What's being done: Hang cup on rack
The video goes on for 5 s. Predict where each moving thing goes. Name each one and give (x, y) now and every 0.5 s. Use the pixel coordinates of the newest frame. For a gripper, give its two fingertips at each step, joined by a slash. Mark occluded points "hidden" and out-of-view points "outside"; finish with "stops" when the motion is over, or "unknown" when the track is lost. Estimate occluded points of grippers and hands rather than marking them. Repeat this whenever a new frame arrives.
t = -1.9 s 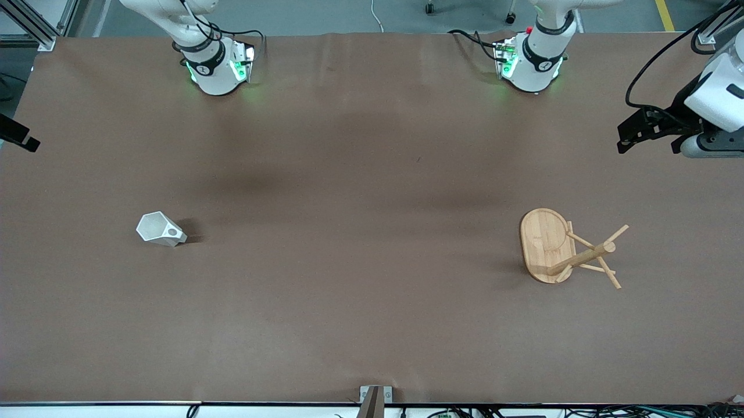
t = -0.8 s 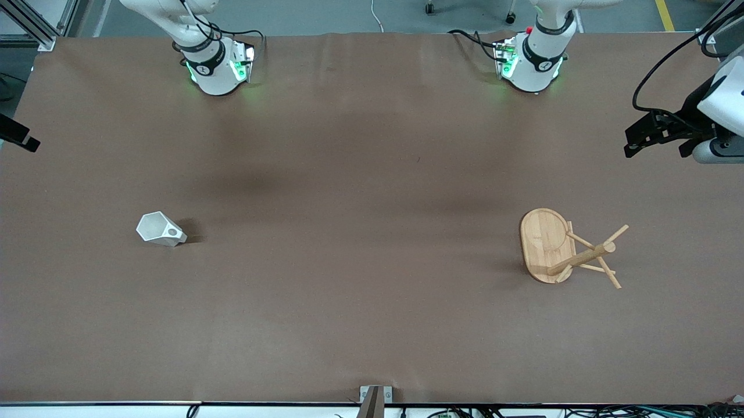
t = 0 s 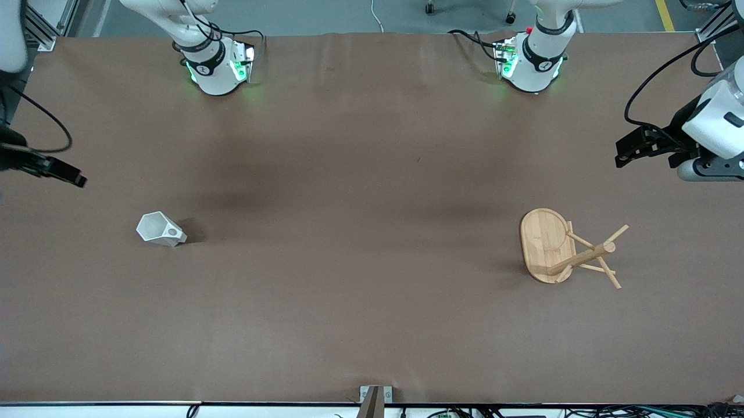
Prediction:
white faceted cup: (160, 229) (160, 229) (160, 229) (160, 229) (162, 228) (170, 218) (234, 197) (302, 175) (370, 153) (381, 150) (382, 148)
robot's left gripper: (620, 163)/(668, 164) (625, 170)/(674, 170) (624, 172)/(674, 172) (630, 176)/(679, 175) (638, 177)/(688, 175) (608, 171)/(659, 175) (506, 133)/(552, 152) (447, 117)/(481, 155) (411, 136)/(434, 177) (393, 117)/(410, 158) (394, 118)/(408, 159)
robot's right gripper: (40, 175)/(79, 184) (97, 209)/(130, 216) (122, 223)/(150, 229) (135, 226)/(150, 229) (145, 227)/(146, 228) (150, 221)/(152, 221) (245, 211)/(246, 211) (328, 179)/(329, 179) (366, 157)/(366, 156) (374, 154)/(374, 154) (374, 154)/(375, 154)

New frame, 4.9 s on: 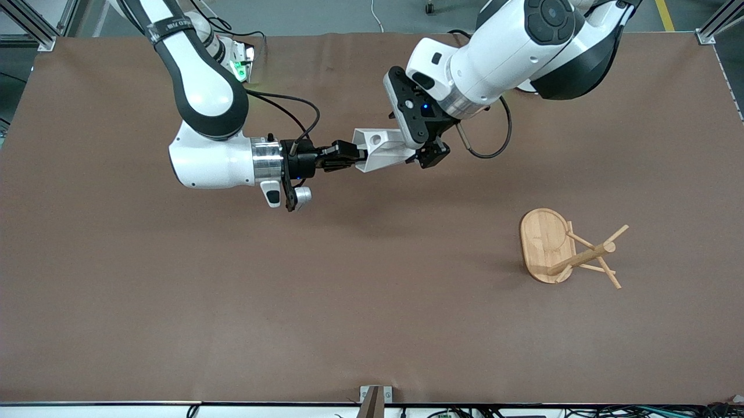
white faceted cup: (381, 150) (385, 145) (386, 145) (389, 148) (395, 156) (439, 192) (463, 204) (485, 215) (505, 225) (518, 228) (531, 233)
robot's left gripper: (394, 118)/(409, 159) (390, 119)/(404, 160) (391, 127)/(403, 159) (393, 128)/(404, 160) (403, 138)/(415, 169) (434, 166)/(457, 193) (467, 194)/(499, 205) (496, 202)/(528, 208) (490, 206)/(520, 212) (503, 211)/(531, 217) (519, 215)/(547, 222)
robot's right gripper: (374, 154)/(375, 154) (380, 149)/(380, 149) (381, 150)/(382, 150) (381, 150)/(383, 148) (338, 172)/(354, 163) (197, 206)/(225, 210) (54, 208)/(96, 217) outside/(34, 149) stops

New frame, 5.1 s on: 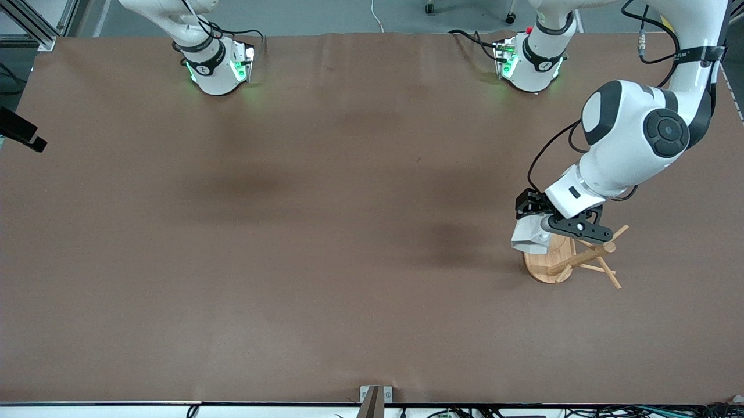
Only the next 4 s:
white faceted cup: (532, 233) (538, 237) (545, 240) (552, 241) (557, 243) (570, 261) (570, 255) stops
robot's left gripper: (520, 216)/(548, 223) (526, 220)/(554, 228) (534, 222)/(562, 230) (539, 224)/(566, 231) (543, 225)/(570, 232) (546, 226)/(581, 234) (566, 209)/(605, 215) (616, 166)/(662, 172) (618, 134)/(667, 140)

